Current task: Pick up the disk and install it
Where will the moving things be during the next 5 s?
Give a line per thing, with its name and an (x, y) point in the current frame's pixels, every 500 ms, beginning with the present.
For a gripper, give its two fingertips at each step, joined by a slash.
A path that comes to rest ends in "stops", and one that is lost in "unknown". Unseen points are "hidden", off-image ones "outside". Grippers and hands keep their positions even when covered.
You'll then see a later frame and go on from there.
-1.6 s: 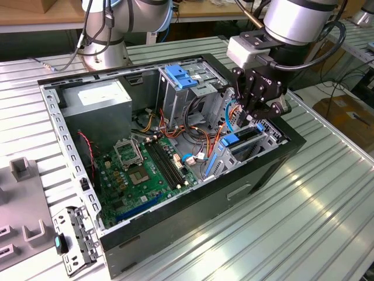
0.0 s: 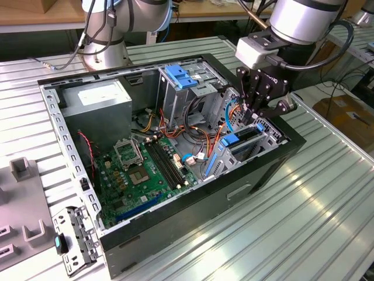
black power cable connector: (247, 118) (249, 116) (251, 115) (252, 113) (254, 112) (255, 111) (257, 110) (259, 109) (261, 108) stops
gripper: (248, 121)/(249, 121) (249, 119)/(250, 119) (251, 117)/(252, 117) (254, 115)/(254, 115) (255, 114)/(255, 115) (255, 114)/(256, 114) (257, 113)/(257, 113) (260, 112)/(260, 112) stops

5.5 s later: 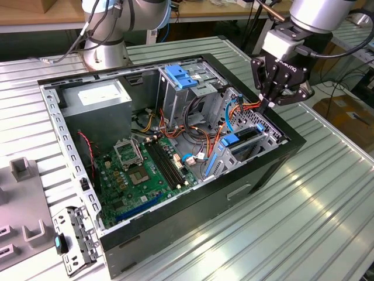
black power cable connector: (263, 107) (264, 106) (265, 105) (264, 104) (264, 103) (265, 102) stops
gripper: (263, 109)/(263, 109) (264, 108)/(264, 108) (265, 107)/(265, 107) (264, 106)/(265, 106) (264, 105)/(264, 105) (265, 103)/(265, 103) (265, 103)/(265, 103) stops

